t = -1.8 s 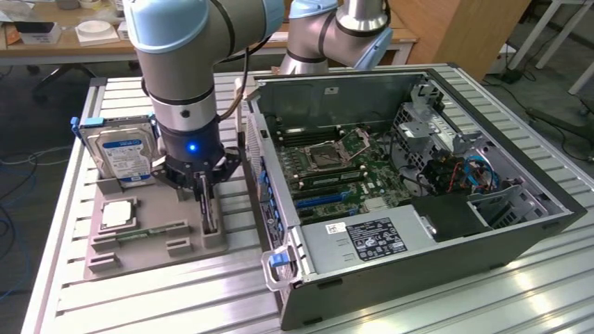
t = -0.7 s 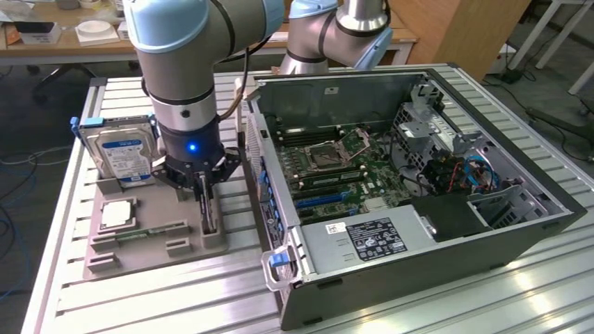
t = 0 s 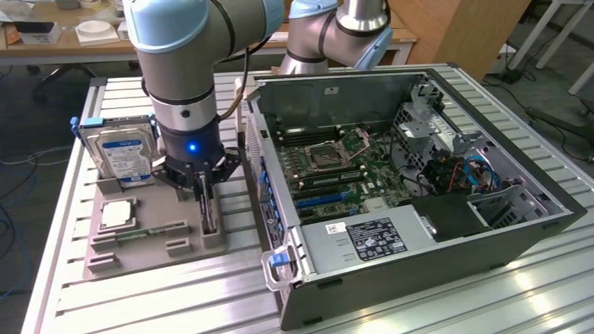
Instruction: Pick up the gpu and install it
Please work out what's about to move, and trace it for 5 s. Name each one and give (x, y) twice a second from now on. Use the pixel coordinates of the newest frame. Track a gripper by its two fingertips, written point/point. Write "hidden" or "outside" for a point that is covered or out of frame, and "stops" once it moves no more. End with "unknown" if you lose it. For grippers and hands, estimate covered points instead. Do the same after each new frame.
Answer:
black graphics card: (207, 200) (206, 198) (205, 195) (204, 191) (204, 188) (202, 185) (201, 180) (200, 176) (199, 172) (199, 168) (198, 163)
gripper: (210, 195)/(200, 197) (209, 192)/(199, 194) (209, 189)/(199, 191) (208, 185)/(198, 187) (207, 182)/(197, 184) (207, 179)/(197, 181) (206, 175)/(196, 177) (206, 172)/(195, 174) (205, 168)/(194, 170) (204, 164)/(193, 166) (204, 160)/(193, 162)

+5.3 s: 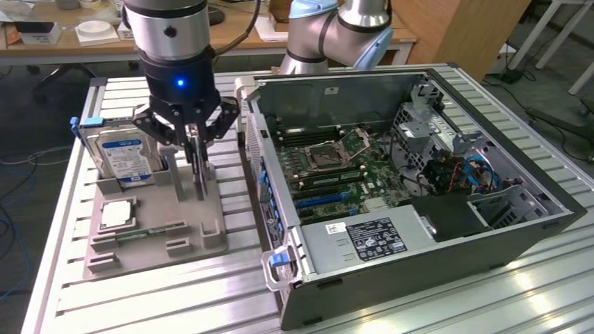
black graphics card: (197, 161) (196, 156) (196, 151) (195, 145) (194, 139) (193, 134) (192, 126) (191, 121) (191, 119) (194, 117) (198, 115)
gripper: (203, 158)/(192, 160) (203, 154)/(191, 156) (202, 150)/(190, 151) (201, 145)/(189, 146) (200, 139)/(188, 141) (199, 134)/(187, 135) (198, 128)/(186, 129) (197, 122)/(185, 123) (197, 123)/(184, 125) (197, 123)/(184, 124) (196, 117)/(183, 119)

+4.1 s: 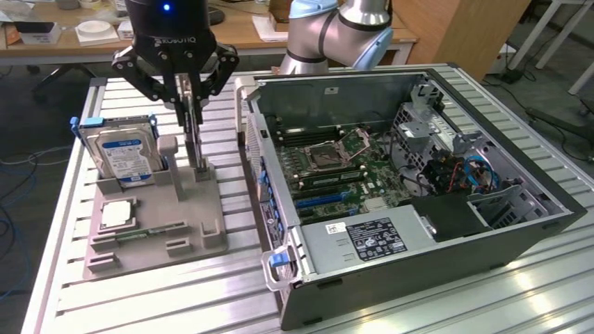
black graphics card: (191, 119) (195, 116) (198, 114) (202, 112) (206, 109) (212, 108) (221, 108) (228, 107) (233, 106) (239, 105) (247, 104)
gripper: (198, 123)/(185, 125) (197, 122)/(184, 124) (196, 116)/(183, 118) (197, 116)/(184, 117) (206, 115)/(193, 116) (218, 114)/(205, 115) (225, 113)/(213, 114) (232, 112)/(219, 114) (234, 110)/(221, 111) (240, 109)/(228, 111) (249, 109)/(236, 110)

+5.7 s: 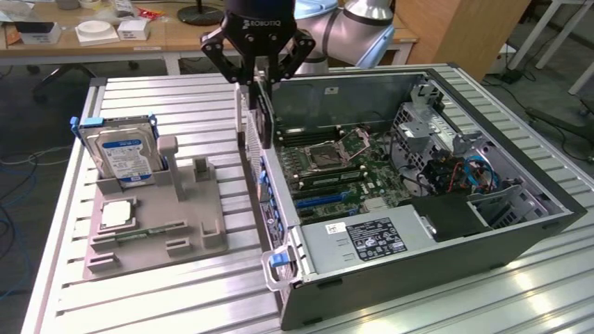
black graphics card: (262, 103) (270, 102) (277, 102) (283, 101) (289, 100) (297, 99) (307, 98) (316, 98) (323, 97) (328, 97) (332, 97)
gripper: (264, 107)/(252, 108) (272, 106)/(260, 108) (276, 106)/(265, 107) (281, 106)/(270, 107) (289, 105)/(278, 106) (297, 104)/(285, 105) (305, 103)/(294, 105) (313, 103)/(302, 104) (320, 102)/(309, 103) (324, 102)/(314, 103) (329, 101)/(318, 102)

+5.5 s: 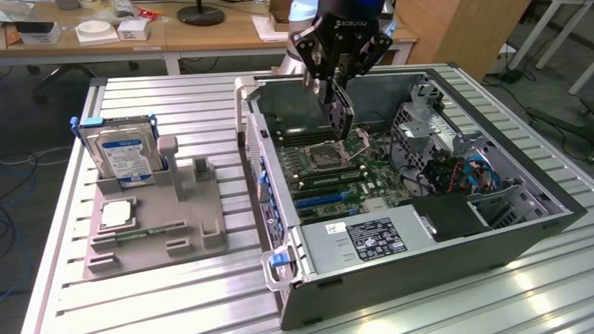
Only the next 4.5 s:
black graphics card: (337, 96) (342, 96) (346, 96) (349, 96) (352, 96) (355, 96) stops
gripper: (334, 101)/(324, 102) (337, 101)/(327, 102) (342, 100)/(332, 101) (348, 100)/(337, 101) (353, 99)/(343, 100) stops

